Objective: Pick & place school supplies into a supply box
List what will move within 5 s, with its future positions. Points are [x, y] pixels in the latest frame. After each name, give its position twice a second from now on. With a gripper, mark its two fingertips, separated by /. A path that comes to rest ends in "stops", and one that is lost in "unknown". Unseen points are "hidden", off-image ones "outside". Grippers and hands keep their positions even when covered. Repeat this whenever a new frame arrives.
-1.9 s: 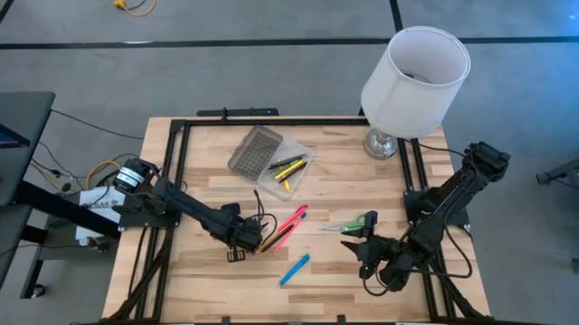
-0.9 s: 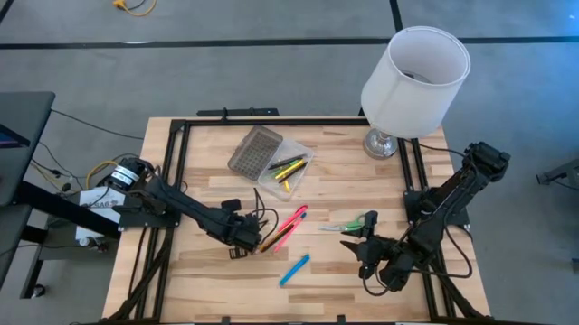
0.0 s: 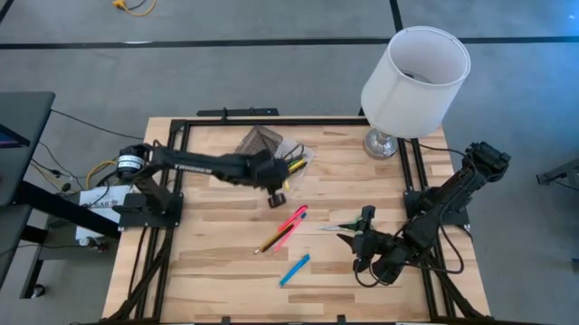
robot's left gripper: [282, 179]/[282, 181] [286, 157]/[286, 158] [286, 165]/[287, 166] [284, 160]/[286, 164] [281, 168]/[283, 174] [274, 201]/[275, 208] [258, 221]/[259, 229] [253, 223]/[255, 230] [253, 221]/[255, 229] stops
robot's right gripper: [338, 234]/[339, 226] [339, 233]/[340, 225] [339, 232]/[340, 225] [340, 231]/[341, 224] [340, 230]/[341, 223] [327, 243]/[327, 236] [312, 265]/[308, 258] [299, 275]/[295, 268] [297, 274]/[293, 268] [294, 276]/[290, 270] [296, 268]/[294, 265]

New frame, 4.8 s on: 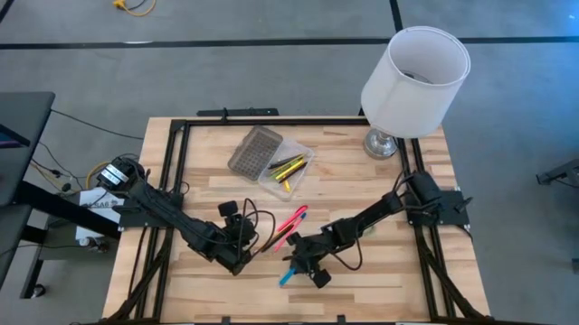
blue marker: [295, 270] [301, 261] [318, 245] hidden hidden hidden hidden [305, 187] [295, 166] [290, 165] [289, 165]
robot's right gripper: [294, 271]/[291, 266] [299, 262]/[298, 260] [319, 245]/[319, 242] [322, 242]/[321, 239] [321, 241]/[320, 238] [318, 232]/[317, 230] [316, 217]/[316, 215] [304, 183]/[304, 181] [293, 169]/[293, 167] [291, 167]/[290, 164] [290, 165]/[288, 161]

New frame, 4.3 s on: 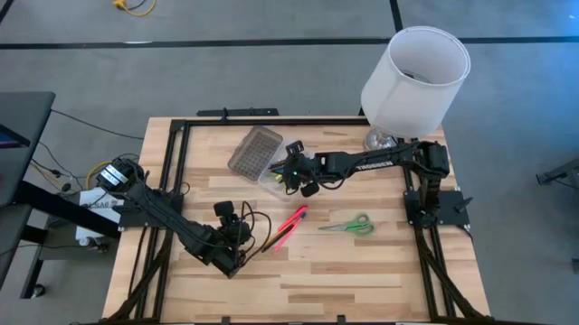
orange pencil: [275, 236] [275, 236] [275, 236] [275, 236] [275, 236] [275, 236] [275, 236] [275, 236] [275, 236] hidden [266, 221]
robot's left gripper: [245, 219]/[247, 226] [246, 218]/[248, 225] [246, 218]/[248, 225] [250, 220]/[252, 227] [261, 222]/[262, 230] [276, 215]/[277, 222] [292, 212]/[293, 219] [296, 210]/[297, 217] [295, 211]/[296, 218] [290, 210]/[291, 217] [284, 213]/[284, 214]
robot's right gripper: [291, 167]/[290, 165] [289, 167]/[288, 164] [290, 168]/[288, 160] [285, 198]/[283, 191] [304, 230]/[302, 223] [322, 229]/[321, 222] [328, 226]/[329, 218] [331, 230]/[332, 223] stops

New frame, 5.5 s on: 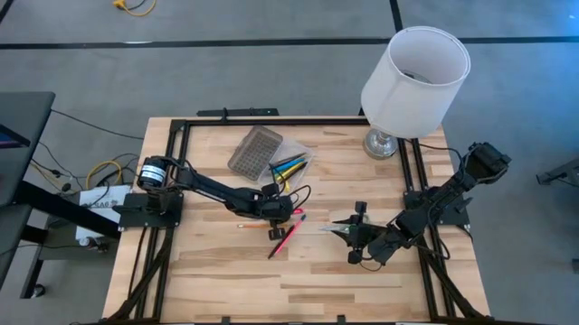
pink highlighter: [284, 213] [282, 214] [281, 214] [280, 214] [277, 215] [276, 216] [279, 211] [282, 193] [284, 179] [286, 173] [287, 169]
robot's left gripper: [279, 217]/[279, 219] [276, 219]/[277, 221] [277, 217]/[277, 219] [276, 214]/[276, 217] [278, 214]/[278, 217] [278, 215]/[278, 218] [280, 211]/[280, 214] [282, 194]/[283, 196] [287, 164]/[288, 166] [287, 160]/[288, 163] [286, 158]/[289, 164]

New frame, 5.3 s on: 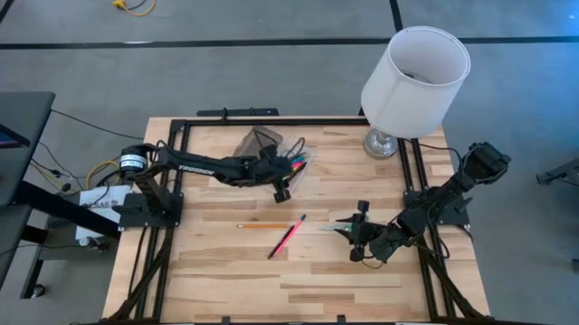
green-handled scissors: [351, 227] [351, 227] [351, 227] [351, 227] [351, 227] [351, 227] [351, 227] [350, 227] [346, 227] [344, 226] [339, 219]
robot's left gripper: [289, 168]/[292, 176] [280, 204]/[280, 212] [275, 214]/[275, 222] [275, 213]/[276, 221] [275, 213]/[275, 221] [274, 213]/[275, 221] [272, 212]/[273, 220] [261, 216]/[262, 223] [260, 218]/[261, 225] [260, 218]/[261, 225] [257, 221]/[258, 229]
robot's right gripper: [334, 229]/[335, 222] [333, 236]/[333, 228] [351, 233]/[351, 225] [363, 230]/[363, 223] [362, 229]/[361, 221] [362, 229]/[361, 222] [364, 229]/[363, 223] [359, 228]/[359, 224] [357, 228]/[356, 223] [354, 226]/[354, 222] [348, 222]/[348, 218]

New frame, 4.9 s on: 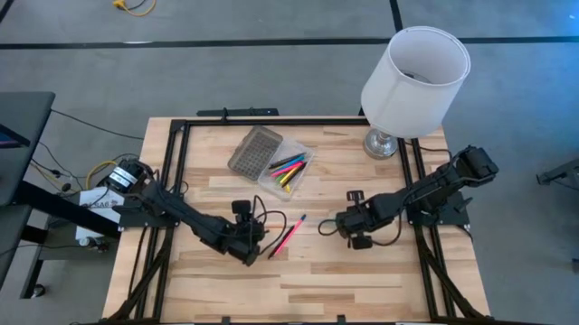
green-handled scissors: [342, 222] [326, 207] [308, 180] [298, 168] [295, 167] [291, 166] stops
robot's left gripper: [258, 220]/[259, 228] [252, 223]/[253, 230] [248, 227]/[250, 234] [247, 226]/[249, 233] [246, 224]/[248, 231] [246, 224]/[248, 231] [246, 224]/[248, 231] [246, 224]/[248, 232] [245, 224]/[248, 232] [247, 228]/[248, 236] [260, 225]/[260, 233]
robot's right gripper: [349, 223]/[348, 219] [338, 207]/[337, 203] [321, 174]/[320, 170] [308, 161]/[306, 158] [303, 155]/[301, 152] [299, 160]/[297, 156] [302, 160]/[297, 152] [296, 165]/[293, 156] [294, 166]/[291, 157] [296, 195]/[293, 185] [317, 221]/[315, 213]

